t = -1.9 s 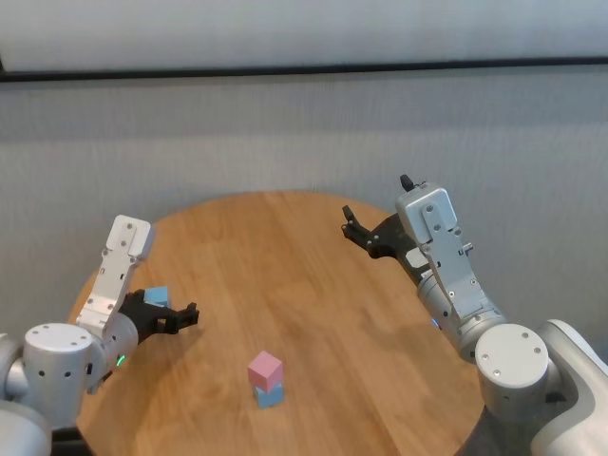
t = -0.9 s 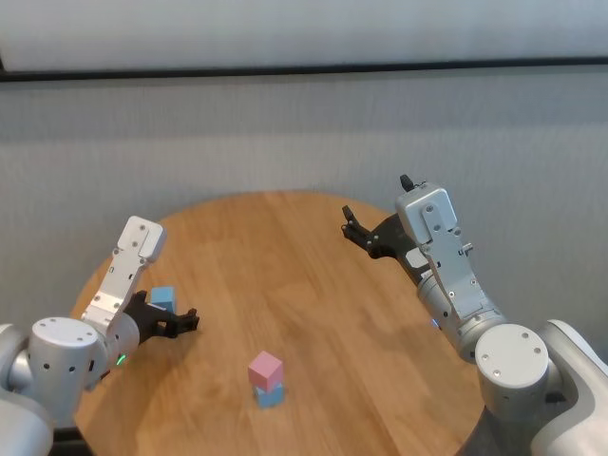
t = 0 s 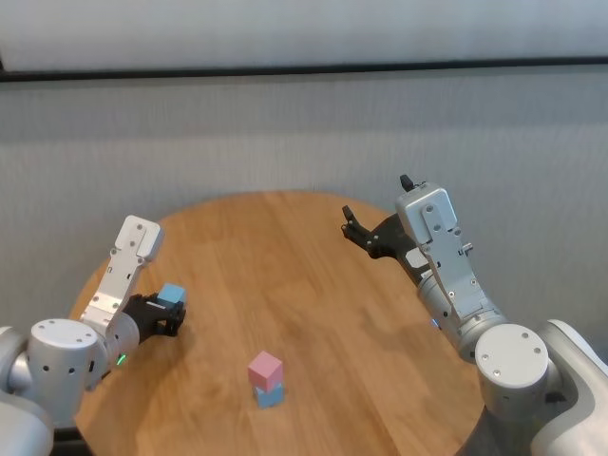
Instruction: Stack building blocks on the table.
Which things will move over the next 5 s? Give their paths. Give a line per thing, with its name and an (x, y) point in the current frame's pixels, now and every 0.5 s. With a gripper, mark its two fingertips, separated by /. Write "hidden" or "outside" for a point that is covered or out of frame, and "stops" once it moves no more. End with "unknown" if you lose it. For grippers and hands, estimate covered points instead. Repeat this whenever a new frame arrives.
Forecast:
light blue cube: (171, 298) (172, 297) (181, 292) (185, 295) (202, 302) (233, 323) (250, 348) (261, 355) stops
robot's left gripper: (155, 295)/(178, 303) (158, 295)/(176, 301) (166, 288)/(184, 296) (175, 285)/(192, 295) (189, 290)/(203, 304) (224, 310)/(235, 327) (243, 334)/(253, 352) (254, 341)/(264, 359) stops

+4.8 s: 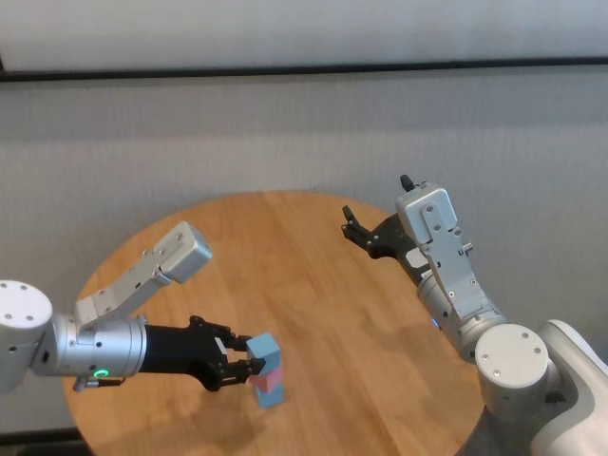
robot's left gripper: (256, 339)/(266, 356) (254, 338)/(264, 355) (253, 339)/(263, 355) (254, 339)/(263, 356) (255, 339)/(265, 356) (255, 339)/(264, 356) (254, 338)/(266, 357) (252, 331)/(271, 363) (251, 315)/(276, 356) (238, 261)/(272, 296) (188, 203)/(232, 229)

